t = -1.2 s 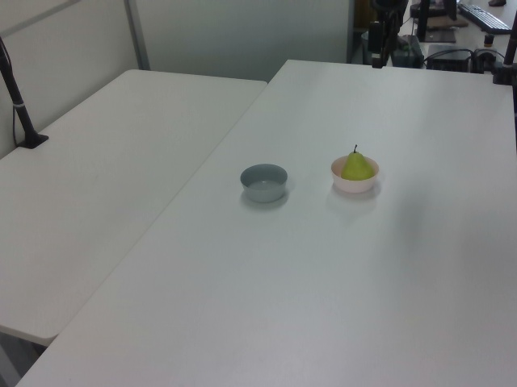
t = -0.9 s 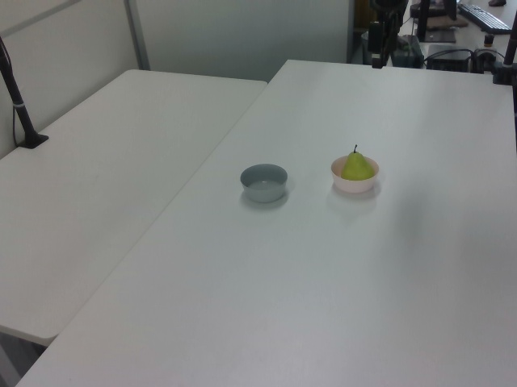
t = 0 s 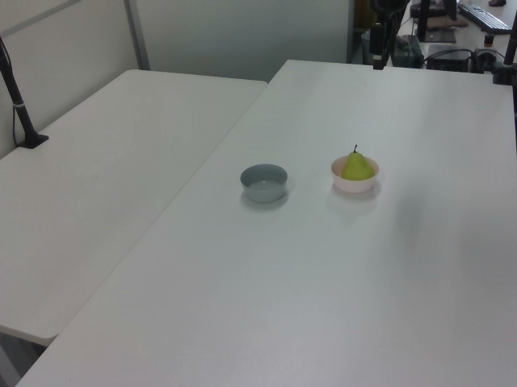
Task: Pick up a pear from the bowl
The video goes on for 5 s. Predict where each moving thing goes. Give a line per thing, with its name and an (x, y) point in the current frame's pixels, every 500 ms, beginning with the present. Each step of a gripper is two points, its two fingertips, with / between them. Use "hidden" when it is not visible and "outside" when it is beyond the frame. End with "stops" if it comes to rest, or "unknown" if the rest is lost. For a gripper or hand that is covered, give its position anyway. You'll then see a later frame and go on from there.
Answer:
green pear: (356, 169) (356, 169) (356, 169) (356, 169) (356, 169) (356, 169) (356, 169) (356, 168) (357, 161) (359, 129) (364, 97)
gripper: (390, 52)/(379, 69) (385, 62)/(383, 79) (373, 102)/(374, 120) (364, 134)/(365, 152) (360, 150)/(362, 168) (359, 156)/(361, 174) (357, 160)/(359, 177) (357, 163)/(359, 177) (358, 156)/(359, 170) (360, 122)/(361, 134) (367, 92)/(365, 103)

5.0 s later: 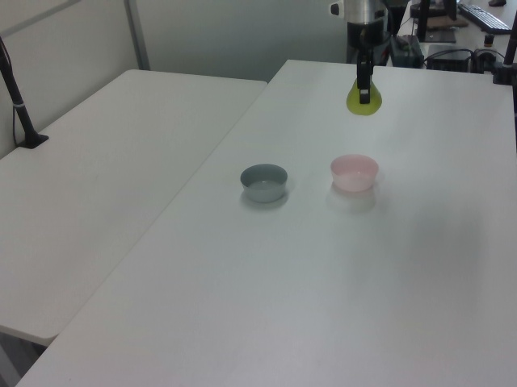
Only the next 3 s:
green pear: (364, 97) (366, 87) (361, 111) (358, 129) stops
gripper: (367, 92)/(365, 103) (371, 82)/(365, 93) (366, 106)/(359, 117) (362, 124)/(355, 135) (364, 120)/(354, 135) (364, 102)/(352, 117) (357, 88)/(344, 103)

